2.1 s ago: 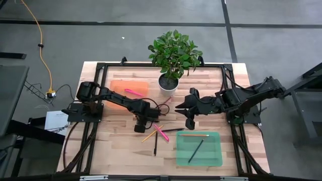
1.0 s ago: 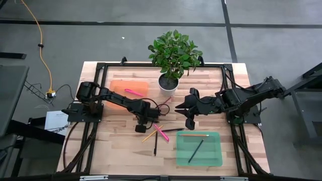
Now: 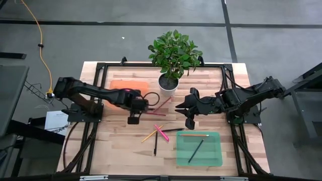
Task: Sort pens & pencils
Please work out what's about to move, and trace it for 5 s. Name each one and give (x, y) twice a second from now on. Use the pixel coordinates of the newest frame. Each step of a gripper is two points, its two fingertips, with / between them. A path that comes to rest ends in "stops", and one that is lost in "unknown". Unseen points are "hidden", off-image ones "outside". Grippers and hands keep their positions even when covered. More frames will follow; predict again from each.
black pen: (144, 109) (137, 102) (131, 94) hidden hidden hidden hidden hidden hidden (133, 99) (133, 99)
robot's left gripper: (139, 108)/(139, 109) (132, 95)/(132, 95) (126, 93)/(126, 94) (127, 92)/(127, 94) (132, 97)/(132, 100) (145, 114)/(144, 117) (151, 125)/(150, 128) (154, 124)/(153, 127) (154, 125)/(153, 128) (158, 125)/(156, 128) (155, 126)/(153, 129)
robot's right gripper: (175, 110)/(175, 108) (175, 111)/(175, 108) (175, 112)/(176, 109) (175, 112)/(176, 109) (175, 112)/(176, 109) (175, 110)/(175, 108) (175, 111)/(175, 108) (174, 111)/(175, 109) (183, 103)/(184, 100) stops

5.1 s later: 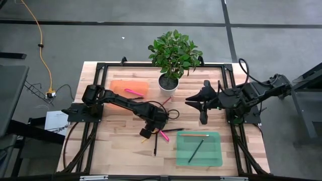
pink pen: (162, 133) (162, 133) (162, 133) (162, 133) (162, 133) (162, 133) (161, 133) (161, 131) (161, 130) (159, 122) (156, 112)
robot's left gripper: (155, 126)/(154, 129) (156, 125)/(155, 127) (156, 125)/(155, 128) (156, 124)/(155, 127) (154, 124)/(153, 127) (156, 125)/(154, 128) (156, 125)/(154, 128) (155, 126)/(155, 127) (154, 126)/(153, 127) (154, 123)/(153, 124) (150, 115)/(150, 116)

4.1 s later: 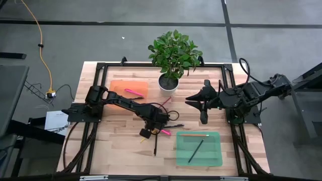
pink pen: (161, 130) (158, 120) (155, 110) (151, 99) (143, 96) (131, 91) (130, 91) (129, 94) stops
robot's left gripper: (153, 126)/(152, 127) (153, 122)/(153, 123) (149, 112)/(149, 113) (143, 98)/(143, 99) (133, 95)/(133, 95) (121, 93)/(121, 94) (119, 89)/(120, 91) (123, 91)/(123, 94) (134, 109)/(134, 113) (132, 120)/(132, 124) (129, 122)/(130, 126)
robot's right gripper: (185, 102)/(185, 100) (185, 102)/(185, 100) (185, 102)/(185, 100) (185, 102)/(185, 100) (185, 102)/(185, 100) (185, 102)/(185, 99) (185, 101)/(185, 99) (185, 100)/(185, 98) (181, 106)/(181, 104) (169, 118)/(169, 115) (164, 120)/(164, 118)

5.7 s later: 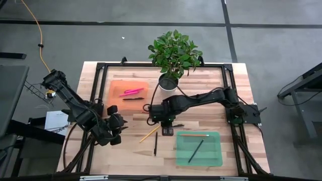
black pen: (173, 126) (173, 126) (173, 126) (173, 126) (173, 126) (173, 126) (173, 126) (173, 125) (171, 123) (166, 119) (159, 115)
robot's right gripper: (164, 125)/(164, 123) (165, 127)/(165, 125) (168, 129)/(168, 127) (166, 129)/(167, 126) (169, 128)/(169, 125) (169, 127)/(169, 124) (169, 126)/(169, 124) (169, 125)/(169, 125) (166, 123)/(166, 122) (161, 120)/(161, 119) (154, 114)/(154, 113)

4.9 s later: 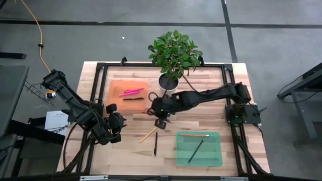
black pen: (161, 116) (151, 111) (144, 107) (141, 105) (140, 105) (139, 106) stops
robot's left gripper: (127, 120)/(127, 125) (127, 119)/(128, 123) (131, 118)/(132, 122) (131, 106)/(132, 110) (137, 105)/(138, 110) (141, 105)/(141, 110) (141, 106)/(141, 111) stops
robot's right gripper: (155, 115)/(156, 114) (149, 110)/(149, 110) (141, 105)/(142, 105) (139, 102)/(139, 101) (137, 103)/(137, 102) stops

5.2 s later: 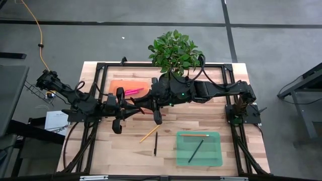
black pen: (137, 106) (137, 106) (137, 106) (137, 106) (137, 106) (137, 106) (137, 106) (137, 106) (137, 105) (137, 103) (132, 96)
robot's left gripper: (141, 108)/(141, 110) (141, 108)/(141, 110) (141, 107)/(141, 112) (141, 107)/(141, 112) (141, 109)/(141, 110) (141, 109)/(141, 110) (141, 108)/(141, 110) (141, 108)/(141, 109) (141, 108)/(141, 109) (141, 106)/(141, 107) (136, 98)/(137, 99)
robot's right gripper: (135, 104)/(135, 103) (135, 104)/(135, 103) (135, 104)/(135, 103) (135, 104)/(135, 103) (135, 104)/(135, 103) (135, 104)/(135, 103) (135, 104)/(135, 103) (135, 104)/(135, 102) (135, 104)/(135, 101) (134, 100)/(134, 97) (134, 97)/(134, 94)

